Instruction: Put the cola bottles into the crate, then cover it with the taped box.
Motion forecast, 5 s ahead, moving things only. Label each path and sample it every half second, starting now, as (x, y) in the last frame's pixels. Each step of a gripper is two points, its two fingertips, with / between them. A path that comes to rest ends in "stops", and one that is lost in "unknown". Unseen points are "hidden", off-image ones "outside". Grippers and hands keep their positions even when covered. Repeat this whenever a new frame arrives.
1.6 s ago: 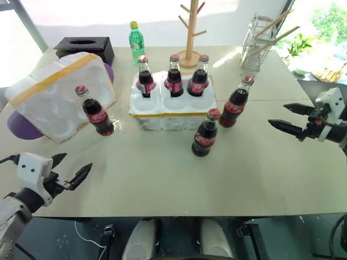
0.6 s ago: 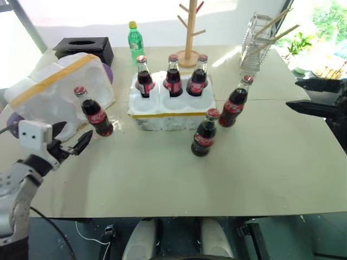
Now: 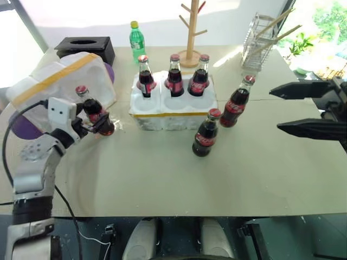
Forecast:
glass cola bottle: (96, 112) (106, 94) (116, 75) (136, 75) (140, 84) (143, 96) (143, 99) stops
glass cola bottle: (205, 134) (205, 134) (205, 134) (205, 134) (205, 134) (205, 134) (205, 134) (205, 134) (206, 133) (206, 120) (196, 74)
left gripper: (86, 103)/(109, 113) (104, 86)/(124, 97) (121, 70)/(138, 81) (141, 73)/(157, 83) (145, 83)/(159, 93) (143, 84)/(159, 99) (136, 99)/(146, 122) (146, 116)/(151, 143) (156, 118)/(161, 145) (153, 115)/(160, 141) (137, 105)/(148, 128)
right gripper: (268, 93)/(277, 126) (265, 93)/(269, 125) (262, 94)/(261, 125) (259, 96)/(255, 125) (258, 98)/(253, 125) (257, 103)/(251, 128) (249, 119)/(240, 141) (227, 129)/(219, 148) (209, 127)/(200, 143) (196, 113)/(188, 125) (184, 73)/(174, 85)

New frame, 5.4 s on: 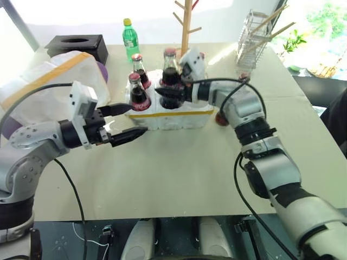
glass cola bottle: (171, 81) (172, 93) (172, 99) stops
glass cola bottle: (235, 104) (235, 104) (235, 104) (235, 104) (235, 104) (240, 75) (203, 73) (198, 97) stops
left gripper: (134, 107)/(148, 128) (142, 106)/(155, 129) (156, 107)/(166, 131) (164, 107)/(173, 131) (166, 105)/(176, 129) (163, 101)/(174, 126) (162, 99)/(173, 122) (153, 98)/(165, 122) (92, 98)/(108, 123) outside (22, 121)/(24, 129)
right gripper: (162, 81)/(155, 89) (174, 88)/(164, 103) (215, 97)/(199, 113) (251, 105)/(230, 113) (234, 95)/(217, 100) (235, 69)/(219, 75) (196, 70)/(183, 80) (190, 91)/(180, 101) (246, 71)/(232, 89) (223, 86)/(220, 112) (227, 87)/(223, 114)

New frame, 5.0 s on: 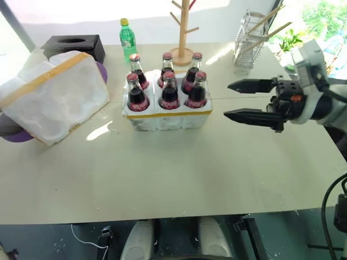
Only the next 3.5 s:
white foam box with yellow tape: (61, 96) (72, 64) (83, 31) (119, 7) (151, 39) (174, 69) (172, 77) (172, 77)
left gripper: (22, 121)/(24, 129) (28, 82)/(32, 90) (35, 43)/(39, 50) (63, 13)/(67, 20) (95, 36)/(98, 44) (121, 63)/(123, 70) (117, 89)/(119, 110) (79, 88)/(95, 103)
right gripper: (227, 87)/(223, 114) (235, 86)/(230, 114) (243, 85)/(238, 114) (249, 87)/(243, 115) (252, 87)/(245, 113) (254, 87)/(246, 113) (253, 97)/(245, 120) (251, 97)/(243, 119)

